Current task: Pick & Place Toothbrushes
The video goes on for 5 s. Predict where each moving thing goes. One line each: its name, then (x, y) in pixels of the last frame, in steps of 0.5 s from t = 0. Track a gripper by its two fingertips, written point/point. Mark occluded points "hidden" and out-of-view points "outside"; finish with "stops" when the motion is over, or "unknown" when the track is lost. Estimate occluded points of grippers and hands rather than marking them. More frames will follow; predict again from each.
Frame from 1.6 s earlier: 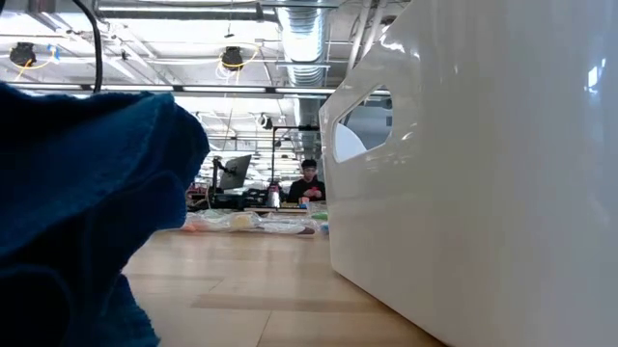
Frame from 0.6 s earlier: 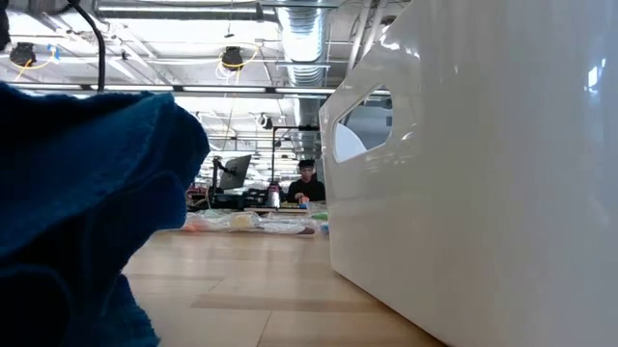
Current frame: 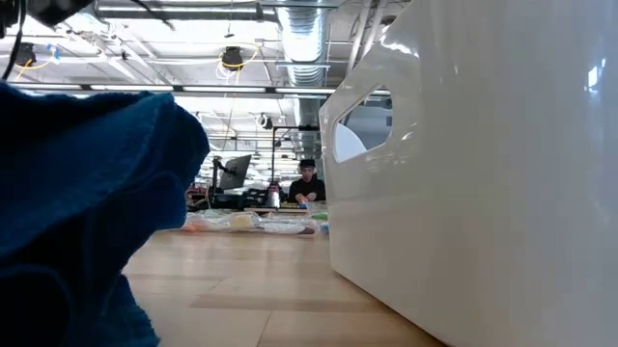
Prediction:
robot's left gripper: outside outside (264, 63)/(268, 59) (275, 47)/(282, 43) (291, 78)/(293, 75) (266, 115)/(264, 108) (221, 152)/(221, 144) (90, 176)/(91, 167) (35, 160)/(44, 150) (22, 182)/(34, 174) (64, 203)/(50, 198)
robot's right gripper: outside outside outside (377, 22)/(377, 22) (374, 37)/(374, 37) (372, 39)/(372, 39) (377, 60)/(377, 60) (379, 66)/(379, 66) stops

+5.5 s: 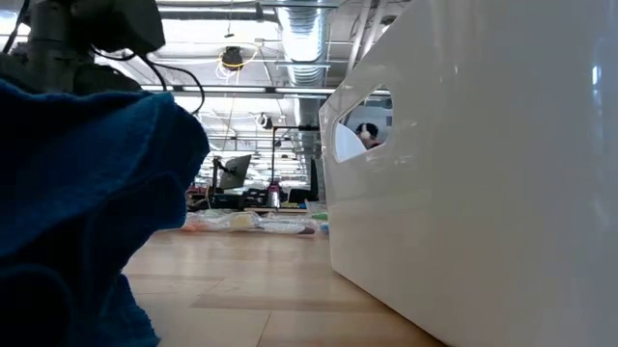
wrapped purple toothbrush: hidden hidden hidden hidden (224, 83) (243, 49) (287, 24) (322, 14) (349, 11) (378, 10) (383, 11)
robot's left gripper: (53, 202)/(35, 198) (47, 219)/(25, 220) (45, 241)/(17, 245) (100, 207)/(99, 207) (208, 112)/(208, 112) outside outside outside outside outside outside
robot's right gripper: (380, 69)/(380, 69) (380, 69)/(380, 69) (380, 69)/(380, 69) (380, 69)/(380, 69) (379, 70)/(379, 70) (377, 63)/(377, 63) (380, 52)/(380, 52) outside outside outside outside

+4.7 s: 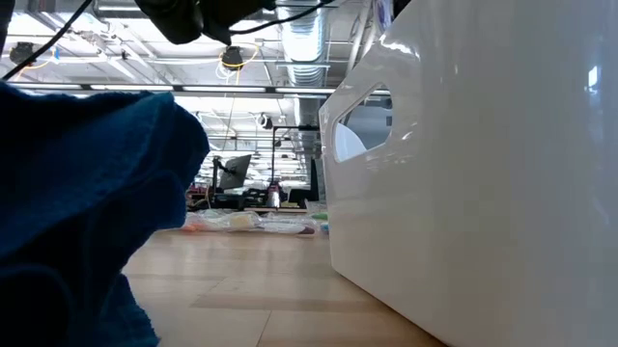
white plastic bin: (488, 173) (488, 173) (488, 173) (488, 173) (488, 173) (488, 173) (488, 173) (488, 173) (490, 173) (494, 174) (505, 175)
wrapped purple toothbrush: (383, 10) (383, 12) (384, 12) (388, 8) (383, 9) (371, 14) hidden (377, 19) hidden hidden (388, 150)
robot's left gripper: outside outside outside outside (294, 5)/outside (284, 11)/outside outside outside stops
robot's right gripper: outside outside outside outside outside (371, 35)/(370, 37) (459, 31)/(457, 35) (505, 102)/(502, 105) (559, 118)/(554, 120) (549, 152)/(544, 154) (609, 234)/(596, 234)

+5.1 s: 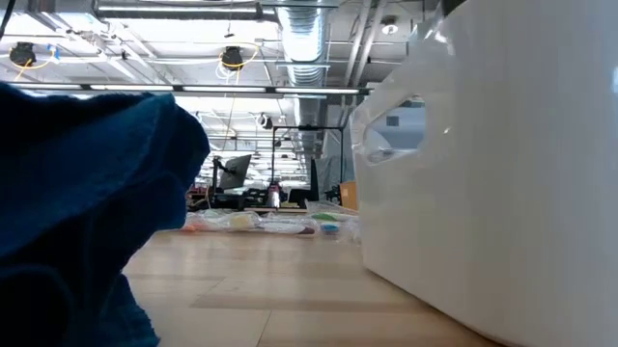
white plastic bin: (507, 175) (502, 176) (498, 176) (494, 176) (494, 176) (494, 176) (496, 178) (498, 179) (504, 180) stops
wrapped purple toothbrush: (388, 150) (380, 150) (372, 149) (365, 149) (365, 149) hidden hidden hidden hidden hidden hidden
robot's right gripper: (605, 235)/(588, 236) (586, 221)/(550, 224) (513, 202)/(484, 206) (485, 189)/(473, 193) (420, 112)/(420, 112) (419, 196)/(419, 196) (404, 205)/(404, 205) (387, 173)/(387, 173) (404, 204)/(404, 204) (392, 178)/(392, 178) (326, 64)/(326, 64)

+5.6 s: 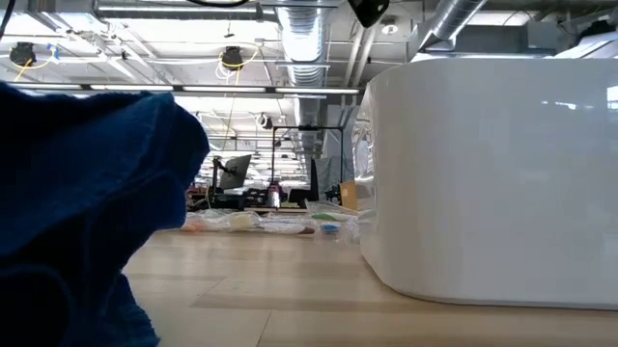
robot's left gripper: outside outside (233, 77)/(234, 63) (192, 117)/(190, 110) (117, 150)/(116, 150) (57, 188)/(52, 185) (33, 246)/outside (84, 253)/(64, 257) (100, 256)/(99, 257) (187, 164)/(187, 164) (279, 16)/(279, 16)

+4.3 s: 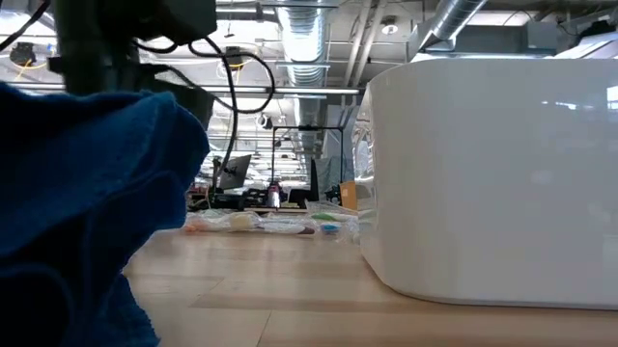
wrapped purple toothbrush: hidden (240, 81) (275, 37) (301, 4) hidden hidden hidden hidden hidden hidden hidden
robot's left gripper: (135, 229)/(135, 229) (233, 90)/(233, 90) outside outside outside outside outside outside outside outside outside

